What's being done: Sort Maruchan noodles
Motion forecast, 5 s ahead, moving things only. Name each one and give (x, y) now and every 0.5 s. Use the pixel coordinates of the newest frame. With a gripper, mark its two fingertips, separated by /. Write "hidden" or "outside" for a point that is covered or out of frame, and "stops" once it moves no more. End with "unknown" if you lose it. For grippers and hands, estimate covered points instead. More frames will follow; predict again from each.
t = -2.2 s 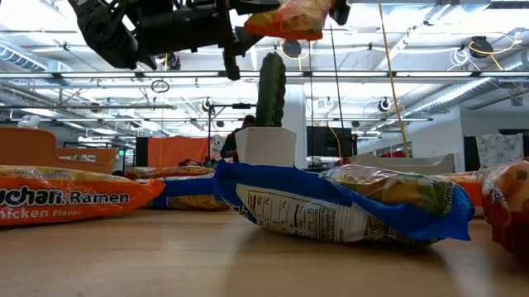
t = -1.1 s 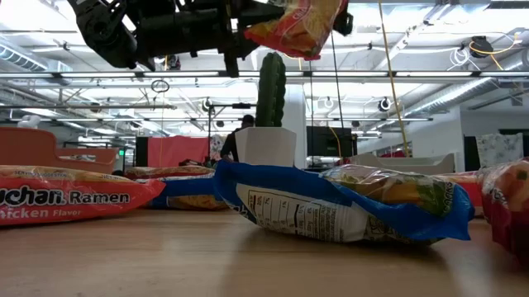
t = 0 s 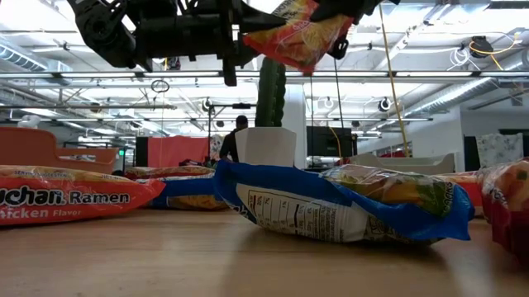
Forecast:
orange ramen packet: (298, 32) (296, 31) (298, 35) (309, 49) (320, 68) (332, 85) (352, 88) (377, 95) (384, 117) (390, 144) (389, 161)
robot's left gripper: (282, 36)/(283, 21) (281, 43)/(283, 12) (271, 46)/(274, 15) (264, 58)/(271, 31) (268, 53)/(272, 23) (265, 40)/(266, 5) (258, 60)/(263, 28) (251, 68)/(261, 41) (249, 73)/(261, 46) (254, 59)/(263, 29) (248, 28)/outside
robot's right gripper: (313, 21)/(311, 34) (307, 19)/(307, 32) (308, 22)/(307, 34) (324, 34)/(323, 46) (322, 52)/(325, 63) (337, 74)/(342, 82) (358, 77)/(363, 84) (379, 85)/(384, 90) (381, 113)/(388, 117) (385, 136)/(396, 142) (373, 104)/(388, 117)

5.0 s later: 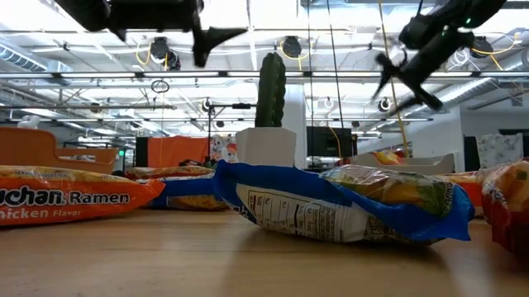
orange chicken ramen packet: (64, 195) (64, 195) (64, 195) (64, 195) (64, 195) (64, 195) (64, 195) (66, 195) (70, 195) (73, 196) (77, 194)
robot's left gripper: (246, 30)/outside (227, 61)/(227, 31) (228, 60)/(232, 30) (217, 54)/(228, 22) (196, 68)/(207, 28) (102, 85)/(94, 30) (67, 113)/(39, 77) outside outside outside outside
robot's right gripper: (371, 100)/(386, 112) (342, 22)/(348, 42) (329, 14)/(335, 37) (339, 16)/(341, 39) (345, 22)/(348, 46) (340, 34)/(348, 57) (338, 35)/(348, 57) (350, 35)/(357, 59) (370, 40)/(375, 65) (358, 37)/(365, 62) (354, 45)/(364, 67)

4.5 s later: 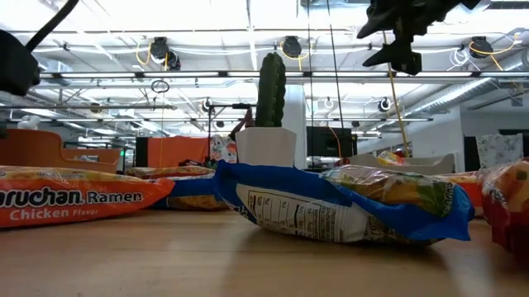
orange chicken ramen packet: (73, 196) (77, 194) (114, 157) (170, 95) (212, 30) (236, 0) (242, 0) (252, 0) (263, 0) (284, 3) (310, 11)
robot's left gripper: outside outside (16, 158)/(15, 158) (119, 77)/(119, 77) (162, 11)/(162, 11) outside outside outside outside (214, 18)/(220, 10) (206, 53)/(218, 44)
robot's right gripper: (358, 37)/(365, 62) (354, 45)/(364, 67) (347, 32)/(355, 56) (358, 4)/(362, 35) outside/(346, 24) outside/(289, 8) outside/(259, 29) outside/(256, 6) outside/(263, 6) (287, 1)/(284, 16) (315, 10)/(312, 23)

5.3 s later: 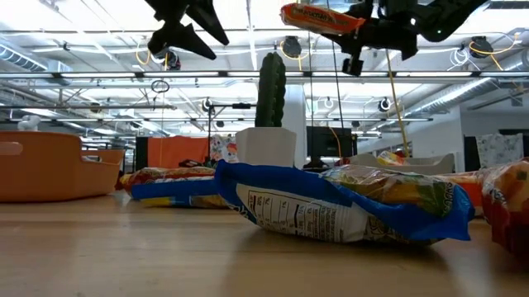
orange chicken ramen packet: (321, 20) (335, 12) (332, 0) (361, 32) (376, 81) (390, 125) (398, 135) (402, 144) (406, 149) (407, 156) (405, 161)
robot's left gripper: (216, 58)/(228, 44) (216, 64)/(224, 51) (219, 70)/(221, 59) (218, 76)/(218, 64) (219, 78)/(221, 67) (218, 80)/(225, 69) (219, 78)/(228, 68) (220, 77)/(229, 67) (217, 82)/(225, 73) (199, 98)/(201, 90) (170, 128)/(168, 119)
robot's right gripper: (326, 19)/(324, 31) (344, 12)/(343, 23) outside/(340, 5) (355, 13)/(360, 23) (369, 70)/(375, 77) (386, 110)/(391, 115) (395, 123)/(398, 126) (395, 136)/(398, 139) (390, 132)/(399, 134) (361, 92)/(375, 99) (336, 51)/(350, 68)

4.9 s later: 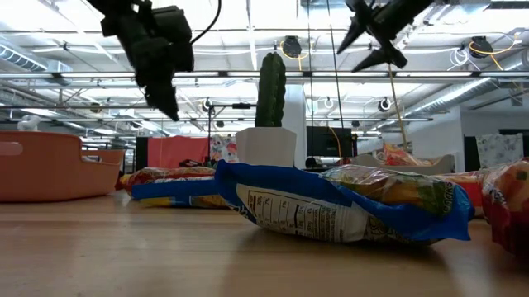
red ramen packet: (169, 180) (169, 180) (169, 180) (169, 180) (169, 180) (173, 180) (178, 175) (186, 176) (188, 177) (190, 176) (197, 163)
robot's left gripper: (177, 120)/(176, 112) (154, 147)/(145, 140) (151, 158)/(136, 153) (140, 172)/(123, 173) (139, 182)/(121, 184) (143, 195)/(128, 197) (158, 177)/(154, 177) (157, 170)/(152, 170) (147, 193)/(141, 193) (161, 193)/(157, 193) (170, 165)/(169, 164)
robot's right gripper: (340, 55)/(354, 71) (326, 36)/(339, 56) (327, 37)/(338, 55) (340, 47)/(347, 64) (341, 46)/(346, 63) (341, 45)/(345, 62) (338, 48)/(344, 62) (329, 38)/(338, 54) (325, 32)/(334, 50) stops

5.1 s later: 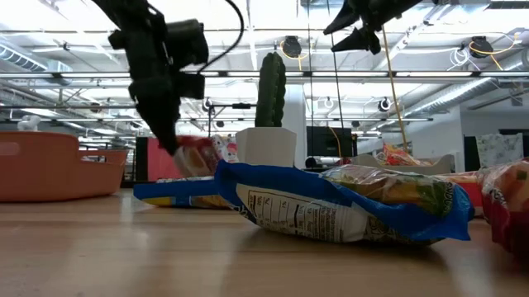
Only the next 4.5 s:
red ramen packet: (198, 160) (168, 135) (118, 121) (86, 129) (73, 140) (51, 140) stops
robot's left gripper: (174, 153)/(173, 153) (156, 102)/(157, 102) (101, 87)/(101, 87) (62, 103)/(62, 102) (40, 124)/(39, 121) outside outside (88, 24)/outside (131, 67)/(133, 50) (162, 93)/(167, 77)
robot's right gripper: (326, 35)/(334, 50) (329, 39)/(336, 53) (331, 42)/(338, 55) (331, 43)/(339, 56) (329, 40)/(339, 56) (320, 22)/(330, 45) (318, 6)/(331, 34) (357, 15)/(369, 46) (434, 43)/(426, 72) (503, 96)/(474, 123)

